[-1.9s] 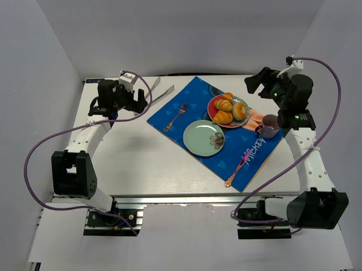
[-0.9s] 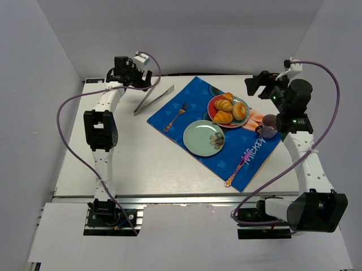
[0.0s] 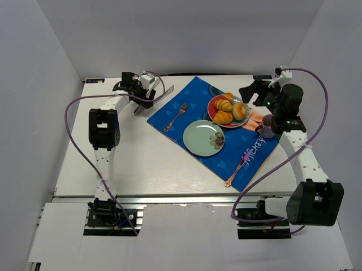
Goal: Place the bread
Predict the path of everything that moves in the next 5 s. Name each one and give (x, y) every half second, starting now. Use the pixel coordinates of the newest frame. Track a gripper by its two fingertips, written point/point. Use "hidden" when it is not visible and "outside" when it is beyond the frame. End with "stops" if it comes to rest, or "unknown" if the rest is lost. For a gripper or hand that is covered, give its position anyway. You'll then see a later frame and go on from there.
metal tongs: (153, 97) (153, 97) (153, 97) (153, 96) (161, 84) (173, 84) (184, 90) (200, 98) (208, 107) (214, 110) (218, 111)
robot's left gripper: (142, 98)/(153, 105) (142, 98)/(154, 104) (145, 99)/(154, 104) (148, 99)/(152, 101) (146, 72)/(152, 75) (170, 87)/(176, 90) (176, 93)/(182, 95) (196, 102)/(203, 103) (203, 111)/(212, 111) (208, 116)/(216, 115) (212, 119)/(220, 117)
robot's right gripper: (240, 89)/(256, 89) (240, 89)/(255, 89) (239, 90)/(255, 90) (239, 90)/(254, 91) (239, 91)/(254, 92) (249, 87)/(265, 90) (269, 79)/(287, 86) (274, 82)/(292, 91) (272, 86)/(290, 94) (273, 89)/(291, 98) (271, 92)/(289, 101)

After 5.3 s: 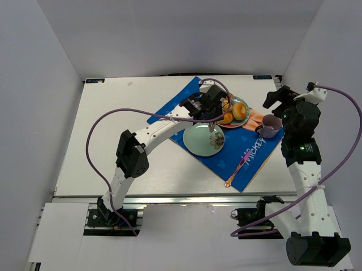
metal tongs: (219, 112) (222, 113) (223, 115) (224, 117) (224, 118) (221, 117) (217, 116) (200, 130) (192, 146) (194, 152) (195, 153)
striped croissant: (223, 105) (223, 105) hidden hidden hidden hidden hidden (210, 112) (204, 125) (204, 131) (203, 135)
robot's left gripper: (211, 119)/(220, 117) (215, 119)/(225, 117) (218, 120)/(229, 118) (218, 123)/(228, 121) (220, 123)/(225, 122) (215, 123)/(220, 123) (211, 121)/(216, 120) (199, 135)/(204, 136) (191, 151)/(195, 153) (187, 157)/(191, 159) (188, 160)/(191, 162)
robot's right gripper: (270, 92)/(288, 100) (268, 94)/(287, 102) (269, 94)/(287, 101) (268, 94)/(287, 102) (268, 95)/(286, 103) (266, 95)/(284, 102) (264, 94)/(282, 101) (265, 95)/(285, 101) (276, 84)/(299, 89) stops

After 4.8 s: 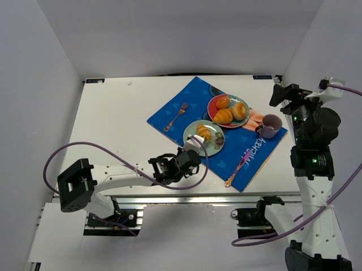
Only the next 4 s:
metal tongs: (196, 153) (194, 154) (190, 151) (169, 118) (150, 95) (145, 94) (145, 97) stops
robot's left gripper: (188, 160)/(192, 161) (184, 160)/(192, 164) (181, 158)/(189, 161) (173, 123)/(175, 123) (151, 84)/(152, 84) (148, 97)/(149, 97) (142, 100)/(147, 101) (137, 98)/(149, 103) (128, 88)/(143, 93)
robot's right gripper: (276, 84)/(299, 89) (274, 85)/(296, 89) (273, 85)/(294, 89) (267, 82)/(288, 86) (255, 77)/(273, 79) (250, 74)/(268, 77) (248, 73)/(266, 75) (245, 73)/(263, 75) (248, 75)/(266, 77)

